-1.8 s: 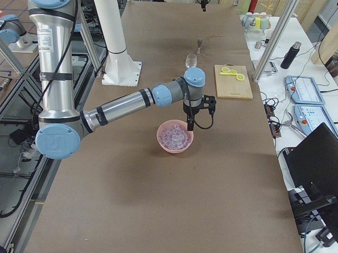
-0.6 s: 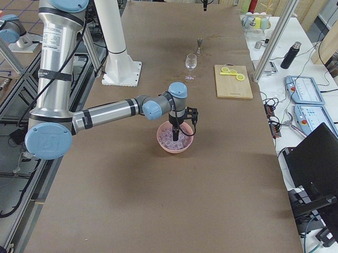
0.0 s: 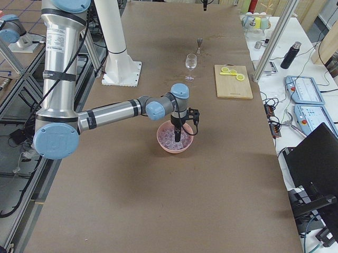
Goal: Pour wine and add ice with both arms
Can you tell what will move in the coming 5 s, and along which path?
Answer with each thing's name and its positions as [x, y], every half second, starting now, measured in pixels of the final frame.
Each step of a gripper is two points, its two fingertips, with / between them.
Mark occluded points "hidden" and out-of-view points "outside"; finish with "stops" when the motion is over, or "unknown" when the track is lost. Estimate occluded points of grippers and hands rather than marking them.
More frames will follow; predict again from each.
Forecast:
clear ice cube: [176, 141] [176, 141] [176, 141] [176, 141] [177, 136] [178, 130] [181, 119] [189, 95] [197, 71] [197, 62] [193, 59]
robot's left gripper: [204, 6]/[203, 12] [204, 5]/[204, 12] [204, 5]/[204, 12] [205, 5]/[204, 12] [205, 5]/[204, 12] [205, 5]/[204, 12] [205, 3]/[205, 10] outside/[210, 3] outside outside outside
robot's right gripper: [177, 130]/[177, 142] [177, 132]/[177, 143] [177, 132]/[177, 142] [176, 133]/[176, 142] [175, 135]/[175, 141] [175, 134]/[175, 137] [181, 116]/[181, 120] [194, 90]/[195, 95] [200, 65]/[200, 69] [197, 53]/[197, 57] [196, 50]/[196, 54]

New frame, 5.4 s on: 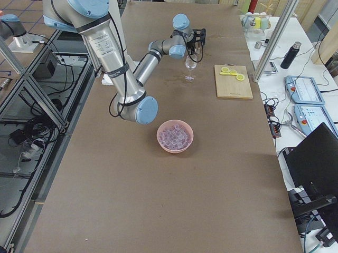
clear ice cube: [191, 57] [191, 60] [191, 63] [191, 66] hidden hidden hidden hidden [191, 66] stops
robot's right gripper: [194, 51]/[193, 54] [191, 52]/[190, 55] [190, 49]/[190, 57] [192, 46]/[192, 59] [201, 56]/[200, 69] [202, 81]/[204, 94] [195, 114]/[199, 128] [187, 147]/[189, 164] [185, 157]/[187, 174] stops

